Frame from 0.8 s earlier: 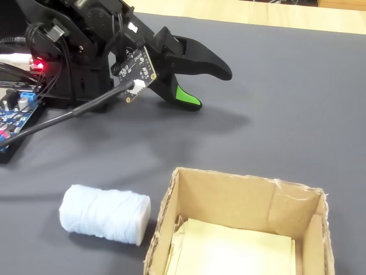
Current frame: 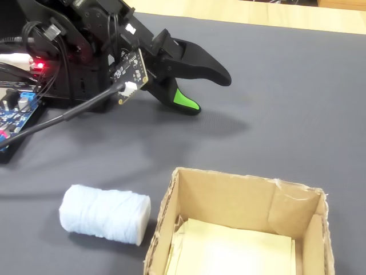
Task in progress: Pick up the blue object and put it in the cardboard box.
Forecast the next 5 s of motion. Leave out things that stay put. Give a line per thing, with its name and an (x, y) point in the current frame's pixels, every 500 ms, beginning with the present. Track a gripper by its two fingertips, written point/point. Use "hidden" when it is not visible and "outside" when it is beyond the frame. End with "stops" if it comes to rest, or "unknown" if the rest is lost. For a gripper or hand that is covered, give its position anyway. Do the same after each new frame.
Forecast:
black robot gripper: (229, 83)/(199, 111) (229, 83)/(199, 111) (229, 83)/(199, 111) (229, 83)/(199, 111) (229, 83)/(199, 111) (229, 84)/(199, 111) (227, 97)/(204, 116) (215, 104)/(202, 115) (187, 130)/(181, 133) (150, 175)/(152, 167) (114, 220)/(122, 201)

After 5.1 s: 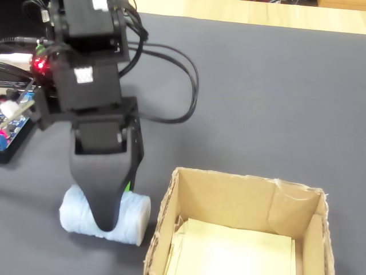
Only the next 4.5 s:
light blue yarn spool: (105, 215) (98, 208) (101, 206) (146, 217) (191, 229) (227, 238) stops
black robot gripper: (106, 229)/(116, 207) (105, 219)/(113, 202) (116, 203)/(119, 193) (176, 163)/(167, 170) (236, 122)/(215, 146) (287, 78)/(256, 117) (260, 70)/(229, 104) (226, 98)/(196, 122) stops

